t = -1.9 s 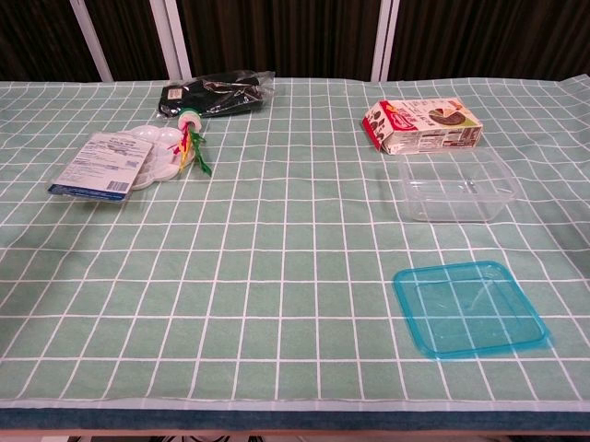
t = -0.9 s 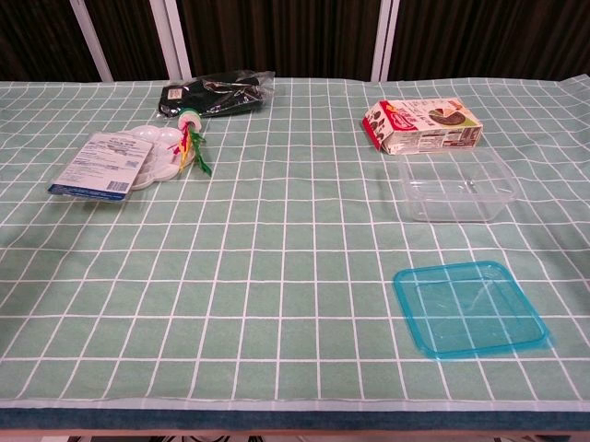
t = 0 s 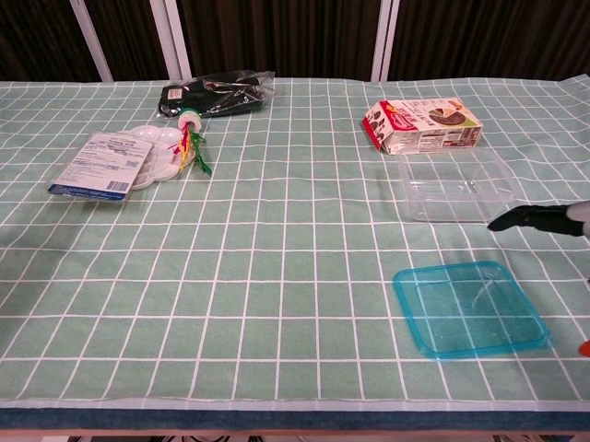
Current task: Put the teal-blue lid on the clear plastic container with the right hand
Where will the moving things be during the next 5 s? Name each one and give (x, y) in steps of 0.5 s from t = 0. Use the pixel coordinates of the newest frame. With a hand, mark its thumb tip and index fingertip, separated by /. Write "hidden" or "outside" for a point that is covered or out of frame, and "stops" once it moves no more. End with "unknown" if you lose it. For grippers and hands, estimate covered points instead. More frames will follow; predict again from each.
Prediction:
teal-blue plastic lid: (470, 308) (470, 308) (470, 308) (470, 308) (470, 308) (470, 308) (469, 308) (466, 306) (462, 307) (472, 282) (509, 218)
right robot hand: (579, 350)/(489, 227) (515, 345)/(445, 231) (494, 353)/(442, 246) (491, 357)/(443, 253) (489, 359)/(443, 257) (488, 359)/(443, 262) (485, 363)/(441, 263) (478, 358)/(439, 262) (474, 358)/(434, 262) (483, 336)/(443, 238) (523, 272)/(481, 175)

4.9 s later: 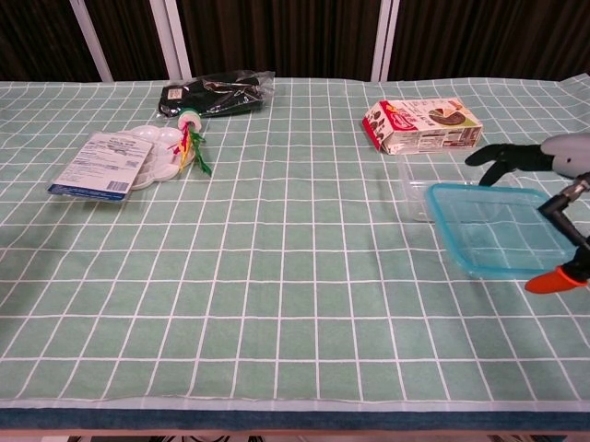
teal-blue plastic lid: (510, 230) (503, 168) (471, 143) (456, 145) (457, 155) (460, 165) (460, 168) stops
right robot hand: (525, 287)/(481, 185) (511, 212)/(480, 134) (473, 177)/(456, 117) (458, 177)/(442, 120) (459, 187)/(442, 129) (464, 195)/(451, 144) (466, 199)/(454, 152) (470, 198)/(457, 150) (466, 171)/(454, 118) (460, 139)/(450, 95) (457, 119)/(451, 115)

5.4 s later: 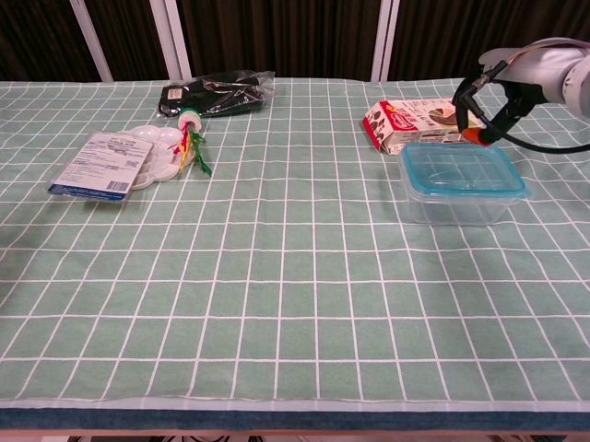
right robot hand: (462, 133)/(462, 131) (478, 157)/(479, 156) (492, 173)/(492, 172) (501, 185)/(501, 185) (500, 191)/(500, 192) (499, 192)/(498, 193) (484, 160)/(484, 159) (471, 132)/(470, 130) (470, 147)/(470, 146) (476, 155)/(476, 154) (471, 148)/(470, 146)

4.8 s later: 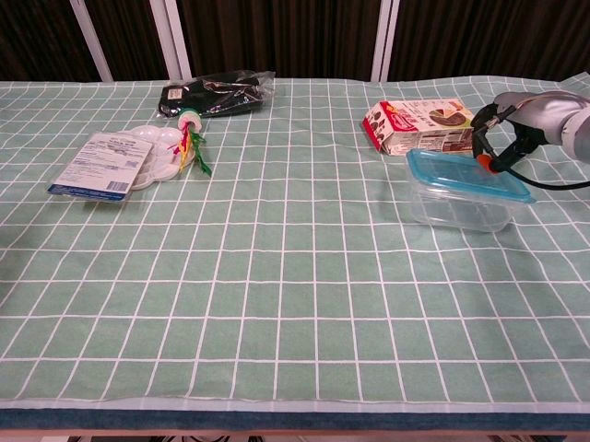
right robot hand: (478, 157)/(477, 157) (460, 133)/(459, 131) (449, 176)/(448, 175) (448, 192)/(447, 191) (443, 199)/(443, 197) (441, 199)/(441, 197) (455, 124)/(455, 122) (434, 134)/(435, 132) (421, 154)/(423, 153) (416, 163)/(417, 162) (415, 166)/(417, 164)

